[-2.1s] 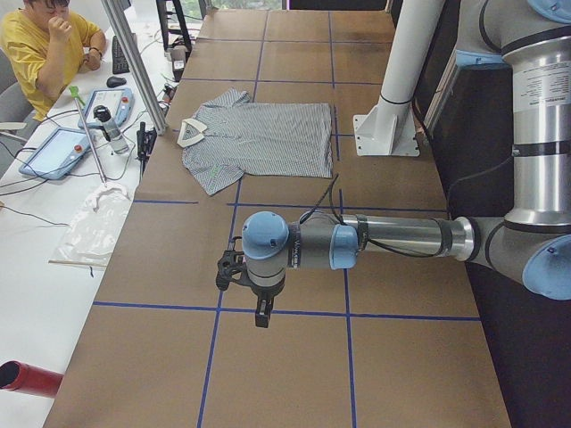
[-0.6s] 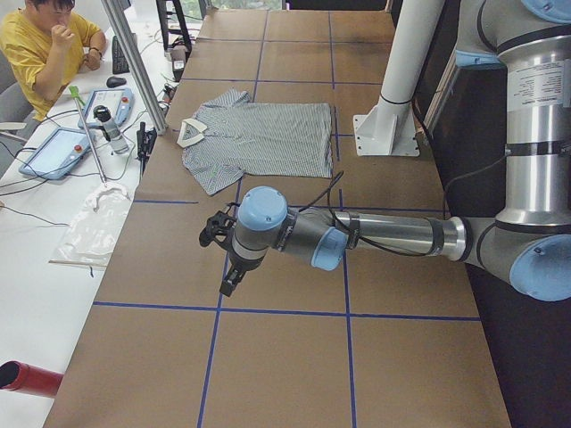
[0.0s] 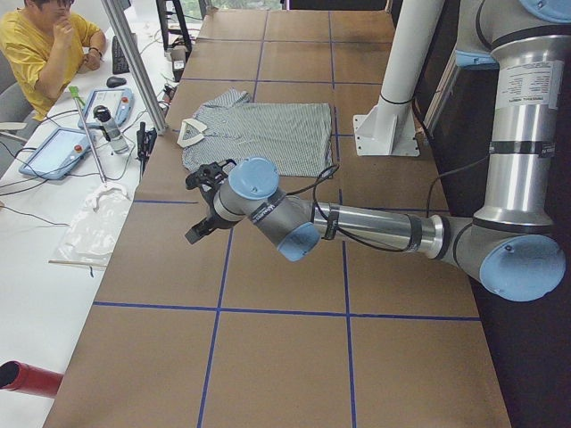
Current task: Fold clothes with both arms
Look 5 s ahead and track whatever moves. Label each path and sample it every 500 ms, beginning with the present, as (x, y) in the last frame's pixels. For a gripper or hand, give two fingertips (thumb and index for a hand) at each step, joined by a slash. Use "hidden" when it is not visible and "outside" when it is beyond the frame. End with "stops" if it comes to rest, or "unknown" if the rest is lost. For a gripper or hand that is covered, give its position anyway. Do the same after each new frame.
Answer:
human hand on the left: (62, 19)/(68, 21) (65, 25)/(71, 28) (70, 32)/(76, 36) (80, 43)/(86, 47) (90, 55)/(96, 58) (93, 56)/(100, 58) (80, 33)/(86, 33) (77, 26)/(83, 26) (82, 32)/(87, 34) (87, 38)/(92, 42) (88, 41)/(93, 45)
robot's left gripper: (195, 238)/(222, 220) (197, 228)/(224, 212) stops
robot's right gripper: (281, 4)/outside (262, 17)/(264, 11) (243, 51)/(247, 46) (232, 74)/(236, 68) (226, 83)/(230, 78) (221, 86)/(226, 81) (221, 88)/(226, 83) (225, 90)/(229, 85) (229, 91)/(233, 85) stops

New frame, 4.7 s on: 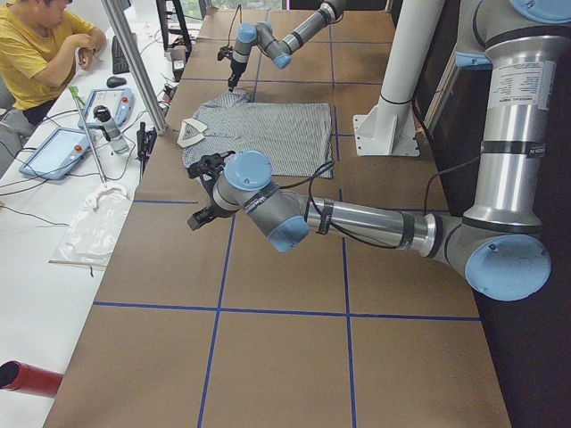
human hand on the left: (89, 41)/(94, 45) (88, 41)/(92, 45) (86, 40)/(91, 45) (85, 40)/(90, 45) (82, 44)/(88, 48) (79, 47)/(85, 52) (77, 50)/(83, 56) (76, 54)/(82, 59) (73, 58)/(79, 62) (66, 61)/(71, 65) (67, 60)/(73, 63)
human hand on the right: (79, 59)/(82, 69) (78, 59)/(81, 68) (77, 59)/(81, 68) (76, 59)/(80, 68) (72, 56)/(73, 64) (67, 53)/(65, 61) (63, 50)/(58, 58) (57, 53)/(53, 63) (52, 57)/(49, 67) (47, 64)/(46, 74) (46, 64)/(46, 75)
robot's left gripper: (197, 225)/(225, 209) (197, 225)/(225, 210) (197, 225)/(225, 210) (197, 226)/(225, 210) (197, 227)/(225, 211) (197, 227)/(225, 211) (197, 227)/(225, 211) (190, 222)/(217, 206) (182, 207)/(204, 188) (189, 182)/(206, 163) (202, 171)/(211, 152)
robot's right gripper: (231, 92)/(234, 87) (232, 91)/(233, 88) (232, 90)/(233, 89) (228, 88)/(228, 88) (228, 100)/(228, 100) (228, 111)/(228, 111) (223, 111)/(227, 109) (204, 86)/(214, 76) (203, 47)/(209, 38) (226, 19)/(227, 11) (247, 15)/(247, 7)

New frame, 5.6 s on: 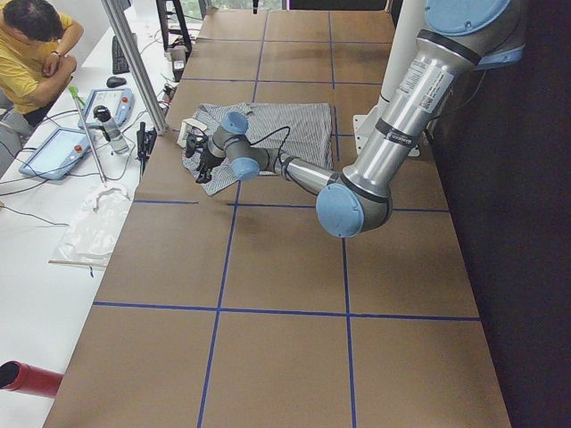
human hand on the left: (70, 58)/(76, 61) (68, 57)/(75, 59) (74, 56)/(81, 59) (87, 57)/(94, 59) (97, 57)/(104, 59) stops
human hand on the right: (46, 64)/(46, 75) (51, 61)/(48, 70) (61, 59)/(60, 67) (78, 58)/(80, 66) (92, 58)/(97, 65) stops
robot's left gripper: (199, 183)/(200, 172) (200, 194)/(201, 185) (201, 194)/(203, 185) (202, 194)/(204, 185) (205, 195)/(207, 187) (206, 196)/(209, 188) (209, 197)/(211, 189) (210, 188)/(210, 188) (214, 165)/(214, 164) (219, 146)/(219, 146) (221, 146)/(222, 143)

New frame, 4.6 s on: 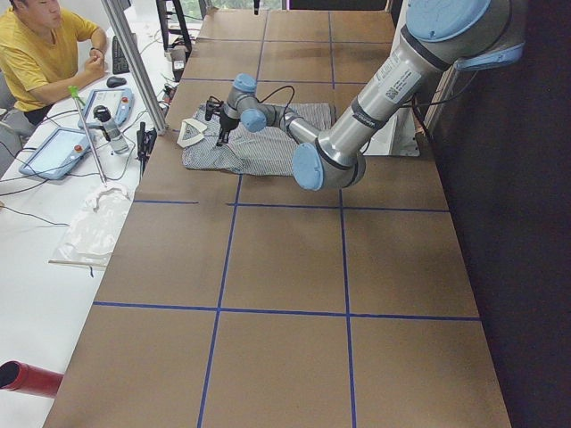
human hand on the left: (97, 57)/(104, 60) (98, 57)/(105, 60) (99, 58)/(106, 61) (75, 34)/(72, 35) (69, 25)/(64, 27) (84, 36)/(87, 38) (95, 49)/(103, 51) (99, 61)/(107, 62) stops
robot's left gripper: (220, 146)/(220, 146) (221, 146)/(222, 141) (229, 142)/(236, 128) (259, 141)/(266, 125) (287, 153)/(291, 135) (313, 166)/(314, 153) (325, 176)/(324, 165) (330, 176)/(330, 167) stops
robot's right gripper: (256, 16)/(256, 8) (255, 15)/(256, 7) (259, 18)/(260, 12) (280, 36)/(283, 30) (299, 67)/(304, 61) (314, 80)/(319, 74) stops

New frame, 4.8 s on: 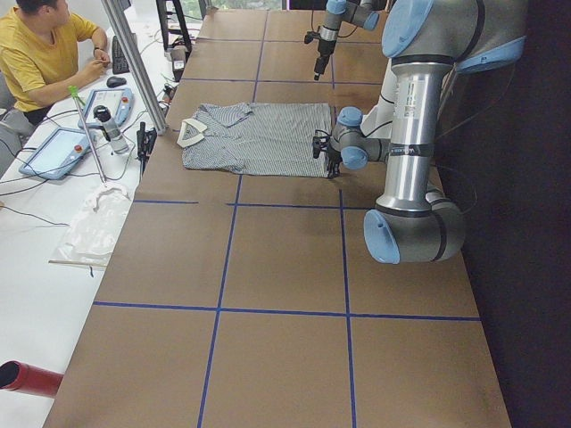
robot's left gripper: (330, 178)/(329, 170) (328, 174)/(328, 174) (325, 169)/(325, 169) stops
robot's right gripper: (316, 80)/(321, 75) (316, 81)/(321, 75) (317, 86)/(323, 81) (319, 98)/(323, 94) (321, 103)/(325, 98) (322, 105)/(326, 100) (322, 108)/(326, 103) (324, 107)/(325, 105) (325, 102)/(325, 102) (326, 104)/(328, 102) (325, 107)/(329, 101)

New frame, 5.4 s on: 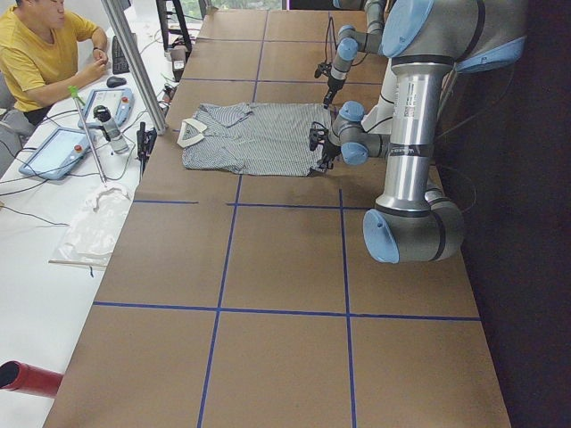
striped polo shirt: (258, 139) (258, 139) (258, 137) (271, 134) (285, 131) (280, 133) (272, 135) (269, 137) stops
robot's left gripper: (321, 168)/(321, 168) (321, 168)/(321, 167) (322, 163)/(322, 163) (343, 130)/(343, 130) (350, 110)/(350, 110) (301, 113)/(301, 113) (257, 131)/(257, 131) (237, 157)/(237, 157) (235, 163)/(235, 163) (242, 161)/(249, 149) (270, 169)/(276, 153)
robot's right gripper: (326, 108)/(329, 103) (327, 107)/(327, 106) (327, 101)/(327, 101) (341, 69)/(341, 69) (343, 50)/(343, 50) (312, 53)/(312, 53) (278, 75)/(278, 75) (256, 92)/(256, 92) (250, 95)/(251, 94) (244, 91)/(250, 83) (245, 84)/(251, 74)

